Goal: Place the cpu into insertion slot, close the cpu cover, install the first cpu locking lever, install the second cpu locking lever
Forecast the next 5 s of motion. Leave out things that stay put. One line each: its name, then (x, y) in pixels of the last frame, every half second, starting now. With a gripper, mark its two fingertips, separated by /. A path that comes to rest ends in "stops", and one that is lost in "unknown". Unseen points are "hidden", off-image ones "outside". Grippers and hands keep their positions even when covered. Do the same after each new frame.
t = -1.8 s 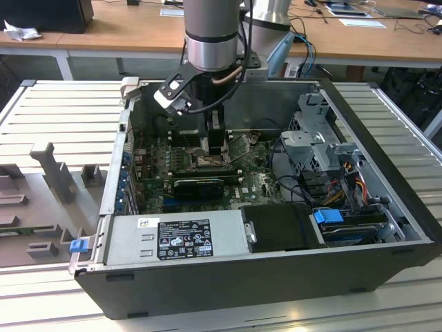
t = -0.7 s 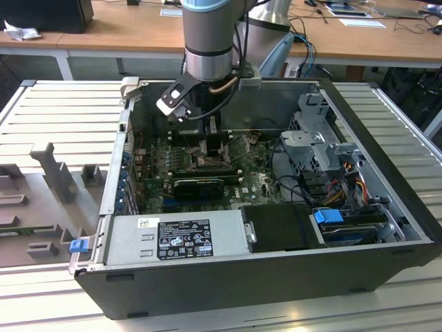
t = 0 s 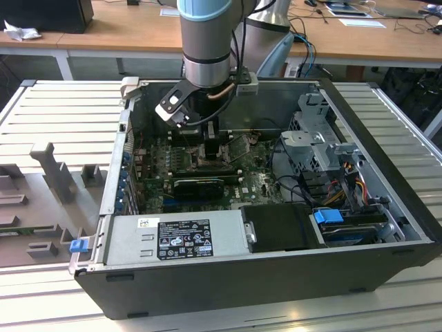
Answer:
gripper: (211, 160)/(209, 146) (210, 162)/(209, 148) (210, 163)/(208, 149) (209, 164)/(208, 151) (209, 165)/(208, 151) (209, 166)/(208, 152) (209, 167)/(207, 150) (209, 164)/(208, 148) (209, 158)/(208, 152) (209, 153)/(209, 153) (209, 151)/(209, 151)

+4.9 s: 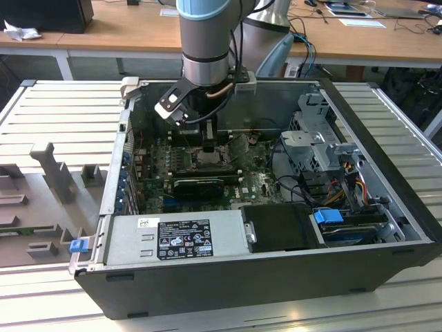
gripper: (209, 152)/(209, 152) (212, 151)/(212, 151) (212, 148)/(212, 147) (214, 146)/(214, 146) (214, 144)/(214, 144) (215, 144)/(215, 143) (217, 143)/(217, 143) (218, 142)/(218, 142) (221, 140)/(221, 140) (224, 139)/(224, 139) (228, 138)/(228, 138)

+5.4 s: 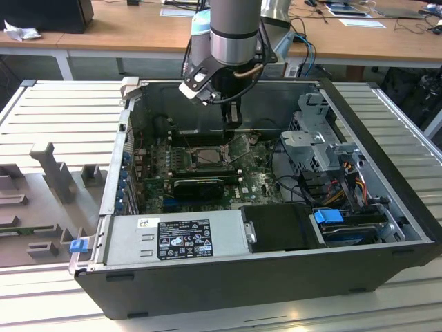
gripper: (228, 137)/(228, 136) (234, 136)/(234, 135) (240, 135)/(240, 135) (245, 135)/(245, 135) (254, 135)/(254, 135) (258, 138)/(258, 138) (257, 143)/(257, 143) (253, 143)/(253, 143) (249, 144)/(249, 143) (247, 144)/(247, 143) (245, 144)/(245, 143)

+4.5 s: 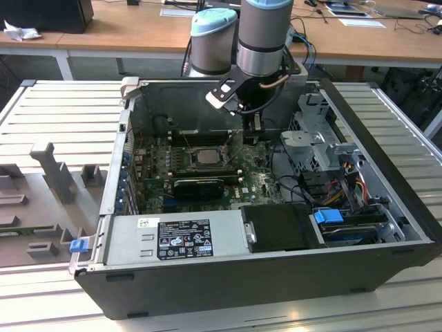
gripper: (247, 144)/(247, 143) (245, 144)/(245, 143) (242, 143)/(242, 143) (239, 143)/(239, 143) (238, 143)/(238, 143) (237, 143)/(237, 143) stops

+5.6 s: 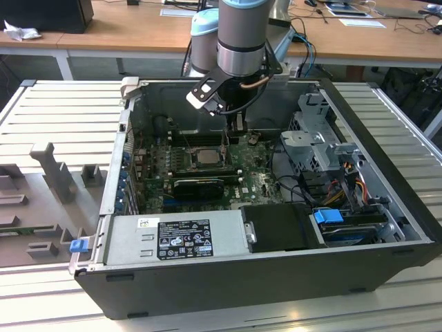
metal cpu cover: (224, 144) (214, 153) (209, 156) stops
gripper: (232, 143)/(232, 143) (231, 143)/(231, 143) (229, 143)/(229, 143) (228, 143)/(228, 143) (225, 144)/(225, 144) (221, 145)/(221, 145) (212, 145)/(211, 145) (208, 145)/(208, 145) stops

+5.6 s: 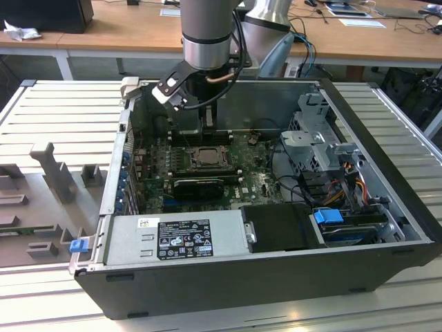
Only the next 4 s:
gripper: (207, 140)/(207, 140) (208, 137)/(208, 137) (208, 135)/(208, 135) (208, 130)/(208, 130) stops

